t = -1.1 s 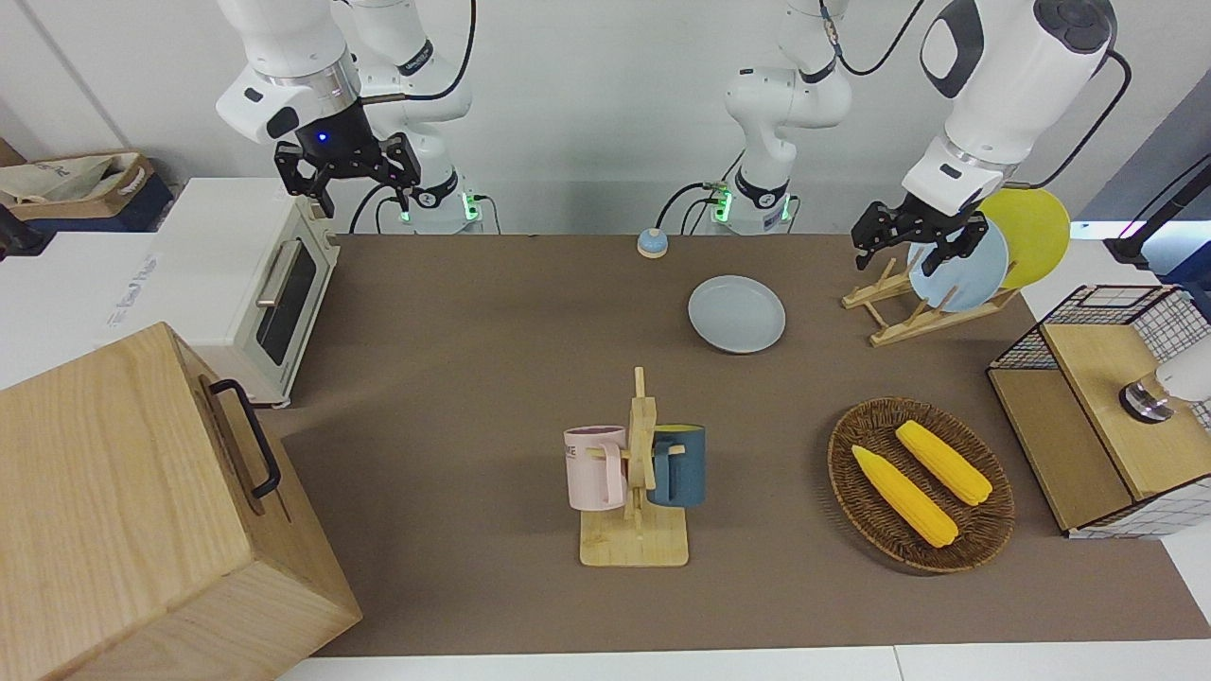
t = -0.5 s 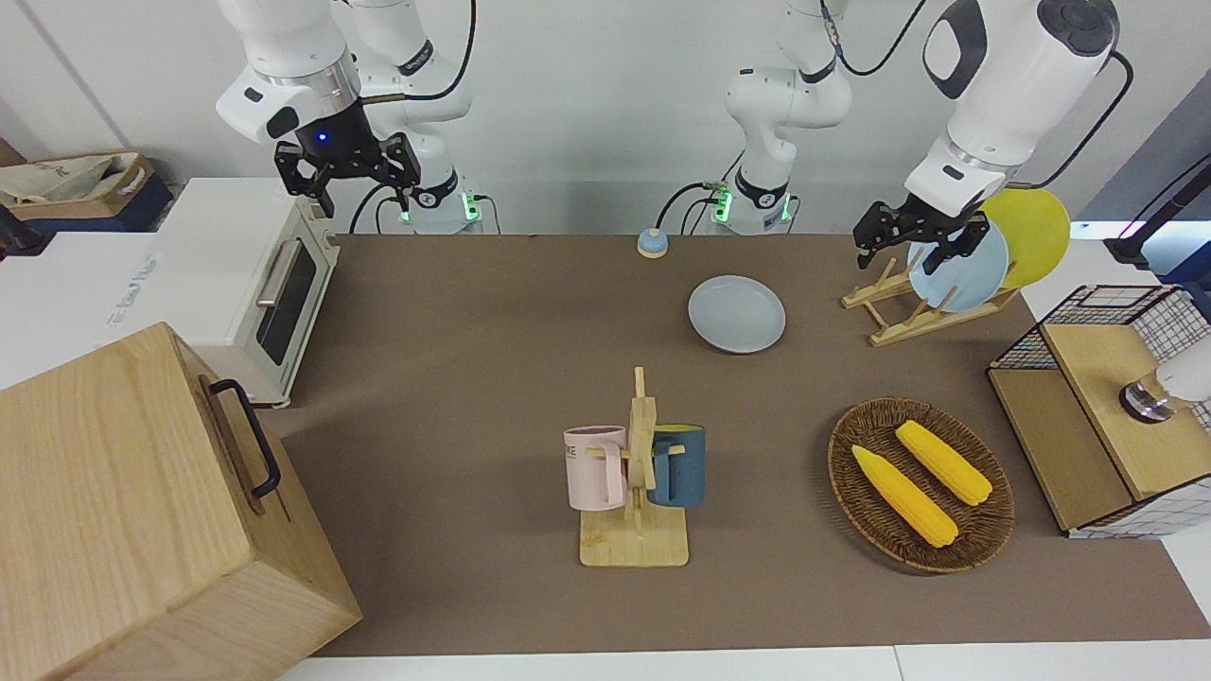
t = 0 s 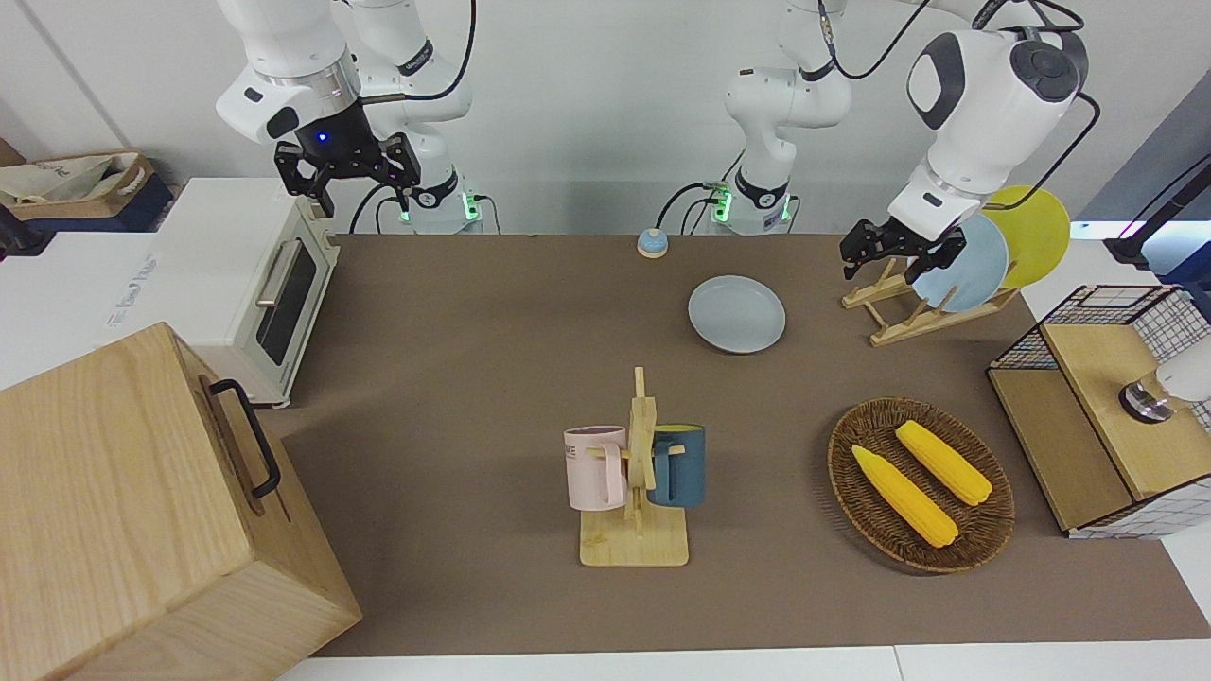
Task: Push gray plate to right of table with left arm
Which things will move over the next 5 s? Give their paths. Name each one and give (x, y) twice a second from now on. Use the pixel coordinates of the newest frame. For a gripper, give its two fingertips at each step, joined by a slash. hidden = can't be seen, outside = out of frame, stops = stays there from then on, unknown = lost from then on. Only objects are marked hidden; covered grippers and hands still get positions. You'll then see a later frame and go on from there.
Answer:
gray plate: (736, 314) (736, 314) (736, 314) (736, 314) (736, 314) (724, 317) (697, 323) (658, 328) (594, 331) (530, 335) (509, 333)
robot's left gripper: (851, 273)/(907, 277) (815, 284)/(865, 287) (788, 300)/(833, 301) (765, 308)/(809, 309) (760, 316)/(802, 317) (775, 320)/(783, 320) (761, 321)/(763, 321) (704, 330)/(706, 329) (635, 330)/(636, 330) (573, 329)/(574, 328) (550, 327)/(562, 326)

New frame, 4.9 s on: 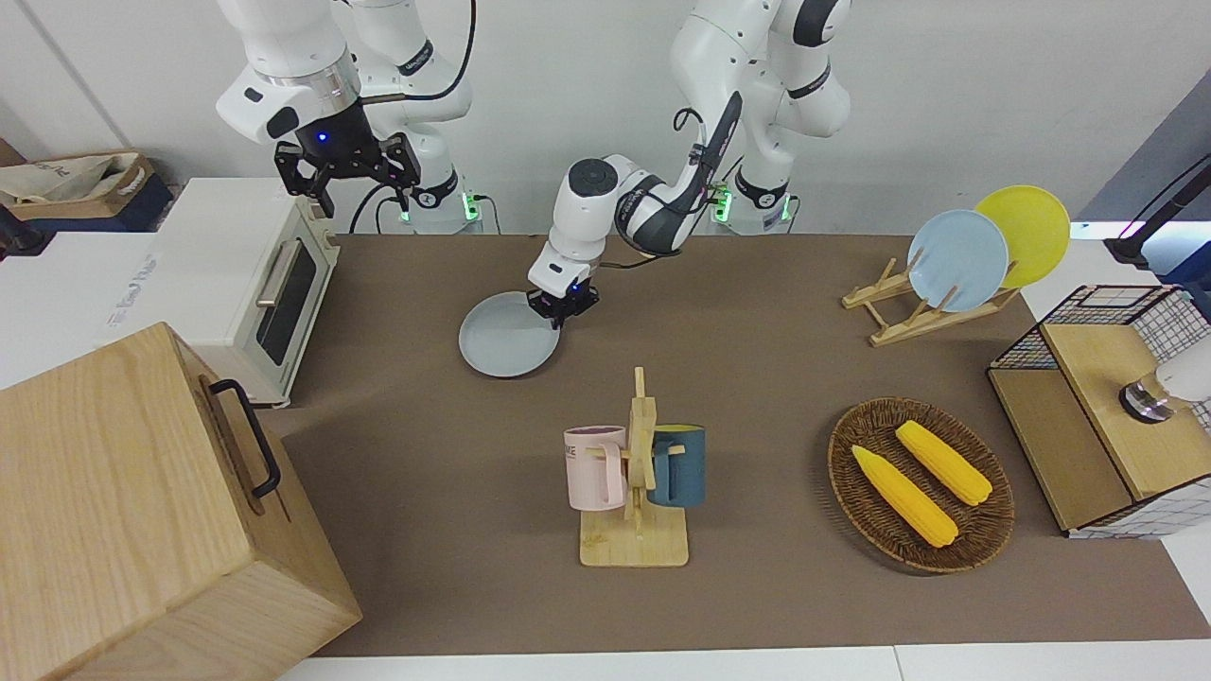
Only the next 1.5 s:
robot's left gripper: (554, 326)/(558, 326) (544, 327)/(582, 322) (593, 322)/(642, 318) (679, 305)/(731, 306)

